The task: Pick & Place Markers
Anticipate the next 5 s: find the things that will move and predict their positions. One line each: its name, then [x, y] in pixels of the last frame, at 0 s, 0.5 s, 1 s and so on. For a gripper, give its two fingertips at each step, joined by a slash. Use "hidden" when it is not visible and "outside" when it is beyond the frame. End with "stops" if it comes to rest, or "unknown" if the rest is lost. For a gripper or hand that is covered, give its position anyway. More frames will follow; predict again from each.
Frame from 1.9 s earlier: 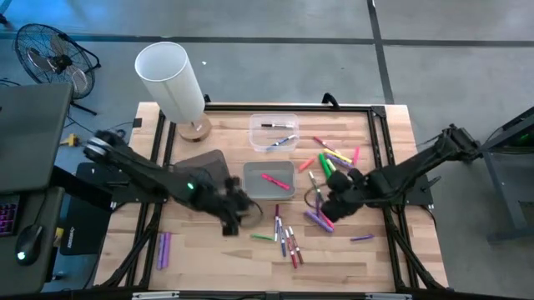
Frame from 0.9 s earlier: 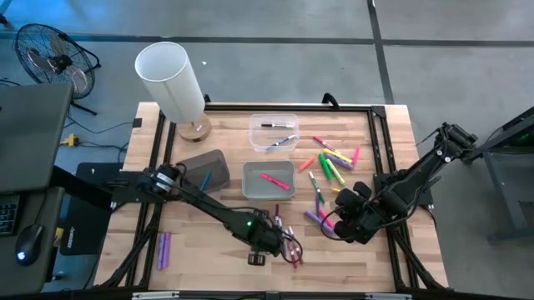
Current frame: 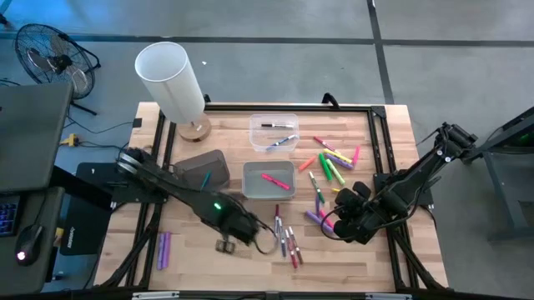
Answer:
white marker with brown cap: [295, 245] [295, 245] [295, 245] [295, 245] [295, 245] [295, 245] [295, 245] [297, 245] [310, 236] hidden hidden
robot's left gripper: [237, 223]/[237, 224] [211, 180]/[211, 182] [206, 168]/[208, 173] [207, 167]/[210, 175] [222, 183]/[222, 184] [206, 179]/[206, 179] [203, 178]/[202, 178] [202, 178]/[202, 178] [203, 178]/[203, 178] [208, 171]/[208, 171] [211, 156]/[211, 156]
robot's right gripper: [334, 212]/[335, 210] [324, 207]/[325, 205] [319, 199]/[320, 198] [317, 199]/[318, 198] [310, 219]/[310, 219] [296, 243]/[297, 242] [293, 244]/[298, 241] [297, 244]/[300, 242] [307, 231]/[308, 230] [304, 151]/[304, 151] [271, 110]/[271, 110]

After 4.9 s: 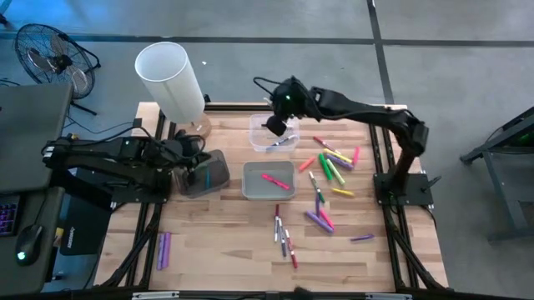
robot's left gripper: [211, 156]/[211, 156] [211, 156]/[213, 159] [214, 165]/[219, 172] [206, 195]/[214, 199] [182, 227]/[192, 230] [168, 244]/[179, 246] [160, 247]/[170, 250] [164, 248]/[174, 251] stops
robot's right gripper: [271, 108]/[272, 107] [274, 122]/[276, 119] [296, 132]/[297, 130] [325, 162]/[325, 162] [335, 183]/[335, 182] [331, 184]/[331, 183] stops

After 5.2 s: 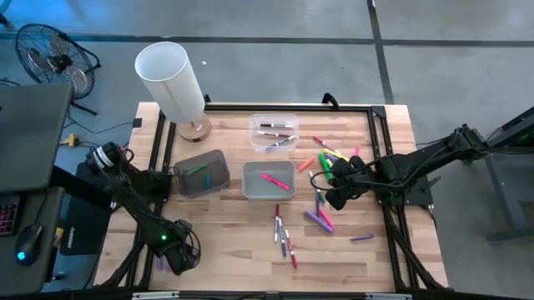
purple highlighter: [172, 254] [174, 256] [185, 254] hidden [255, 167] [274, 183] [276, 190] stops
robot's left gripper: [173, 251]/[182, 256] [179, 251]/[184, 255] [189, 248]/[191, 250] [209, 220]/[211, 223] [253, 164]/[254, 168] [276, 177]/[275, 181] [271, 175]/[272, 181] [242, 192]/[242, 192] [210, 201]/[210, 201] [199, 184]/[199, 184] [190, 176]/[190, 176]
robot's right gripper: [328, 183]/[329, 182] [327, 184]/[327, 183] [326, 182]/[327, 182] [326, 179]/[326, 179] [321, 174]/[321, 174] [320, 175]/[321, 174] [320, 175]/[321, 174] [320, 180]/[321, 179] [322, 187]/[322, 187] [329, 206]/[330, 205] [323, 214]/[327, 210]

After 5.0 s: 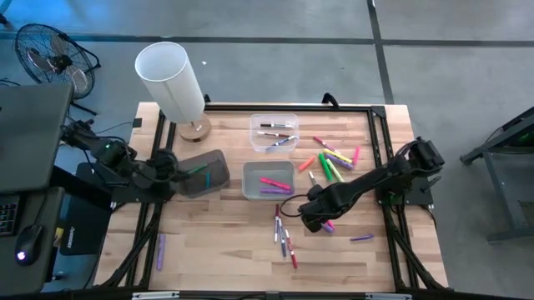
thin pink marker: [325, 218] [335, 215] [344, 212] hidden hidden [209, 178] [209, 180] hidden [209, 180] stops
robot's left gripper: [190, 176]/[190, 176] [189, 178]/[189, 178] [189, 179]/[189, 179] [188, 179]/[188, 179] [188, 179]/[188, 179] [190, 180]/[190, 180] [193, 169]/[195, 176] [224, 190]/[226, 194] [190, 235]/[192, 239] [157, 258]/[158, 263] [153, 254]/[154, 259]
robot's right gripper: [323, 214]/[327, 210] [330, 217]/[334, 214] [343, 212]/[344, 211] [315, 162]/[316, 161] [217, 154]/[218, 152] [208, 168]/[208, 164] [240, 155]/[240, 151] [291, 158]/[291, 156] [326, 164]/[326, 163] [324, 163]/[324, 162] [320, 158]/[321, 157]

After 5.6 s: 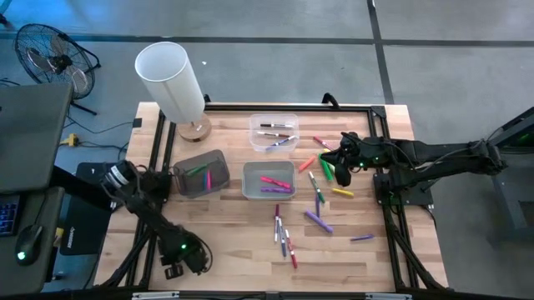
violet highlighter: hidden hidden hidden [223, 209] [229, 205] [238, 200] [243, 198] [234, 209] hidden hidden hidden
robot's left gripper: [161, 255]/[162, 259] [183, 250]/[184, 254] [203, 225]/[204, 230] [220, 212]/[219, 217] [230, 201]/[228, 207] [240, 194]/[237, 204] [241, 199]/[237, 209] [233, 214]/[229, 224] [227, 228]/[226, 231] [258, 206]/[259, 209] [272, 181]/[272, 186]
robot's right gripper: [320, 158]/[321, 157] [320, 161]/[320, 160] [320, 163]/[320, 162] [320, 161]/[320, 160] [321, 162]/[321, 162] [321, 163]/[322, 163] [322, 167]/[323, 166] [322, 167]/[323, 166] [322, 171]/[322, 170] [322, 176]/[322, 175] [323, 179]/[323, 178]

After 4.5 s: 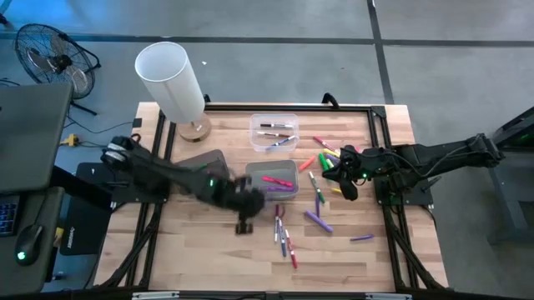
white marker with magenta cap: [326, 146] [326, 146] [326, 146] hidden [326, 146] [326, 146] [325, 141] [323, 128] [292, 116] [274, 135] [272, 136]
robot's left gripper: [258, 206]/[259, 209] [272, 181]/[272, 186] [263, 160]/[263, 171] [227, 163]/[227, 163] [216, 164]/[216, 164] [218, 153]/[218, 153] stops
robot's right gripper: [322, 176]/[322, 175] [323, 179]/[323, 178] [319, 171]/[319, 170] [301, 161]/[301, 161] [304, 125]/[307, 122] [320, 138]/[324, 133] [322, 145]/[325, 141] [323, 137]/[324, 136] [285, 100]/[286, 99] [265, 114]/[267, 110] [288, 109]/[290, 106]

